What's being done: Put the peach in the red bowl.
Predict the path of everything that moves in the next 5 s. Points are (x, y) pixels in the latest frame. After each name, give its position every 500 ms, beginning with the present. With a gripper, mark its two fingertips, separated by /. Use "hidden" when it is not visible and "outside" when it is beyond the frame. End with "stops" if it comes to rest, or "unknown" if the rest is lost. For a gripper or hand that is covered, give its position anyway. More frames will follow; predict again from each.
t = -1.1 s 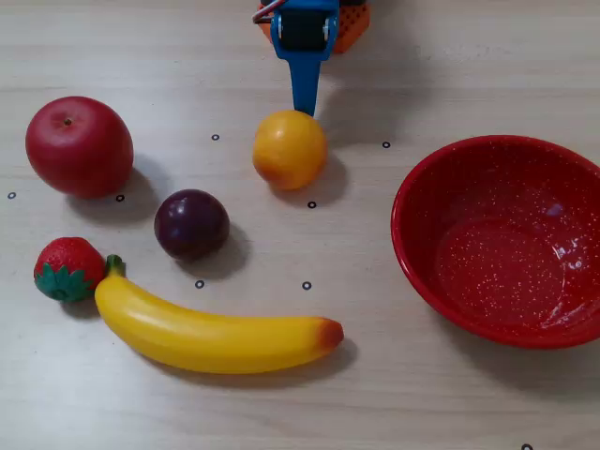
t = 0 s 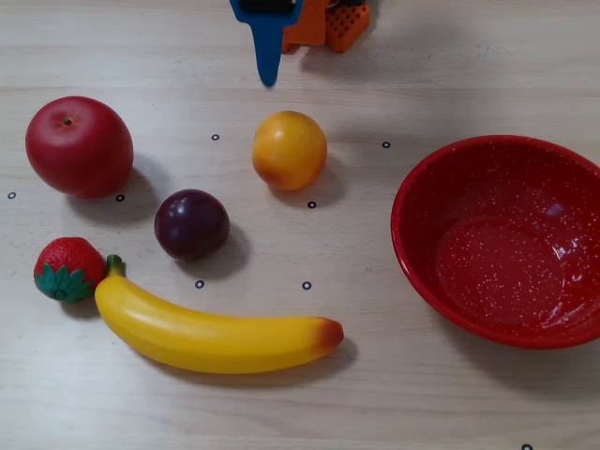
yellow-orange peach: (290, 150) (290, 150) (290, 150) (290, 153) (291, 154) (281, 151) (313, 133) (521, 110) (520, 213) (493, 243) (470, 257)
blue gripper: (268, 86)/(273, 79) (276, 137)/(279, 102) (283, 185)/(285, 122) (290, 210)/(288, 132) (296, 213)/(292, 136) (286, 209)/(284, 134) (328, 194)/(310, 120) (583, 162)/(482, 106) (555, 251)/(475, 189) (440, 173)/(403, 136) (340, 108)/(338, 93)

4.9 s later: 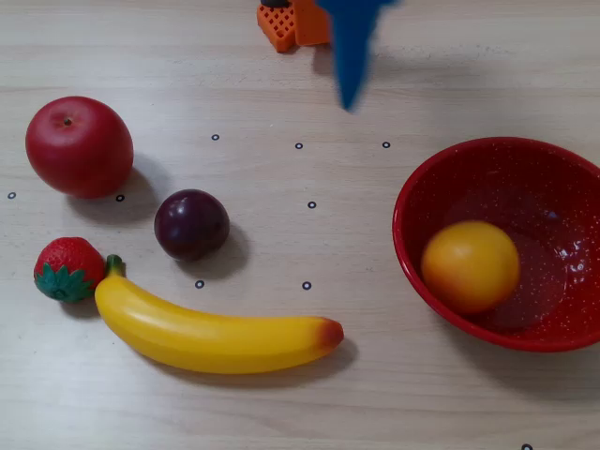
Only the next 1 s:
yellow-orange peach: (471, 267) (470, 218) (464, 226)
blue gripper: (349, 110)/(346, 94) (304, 100)/(305, 91) (300, 122)/(302, 113)

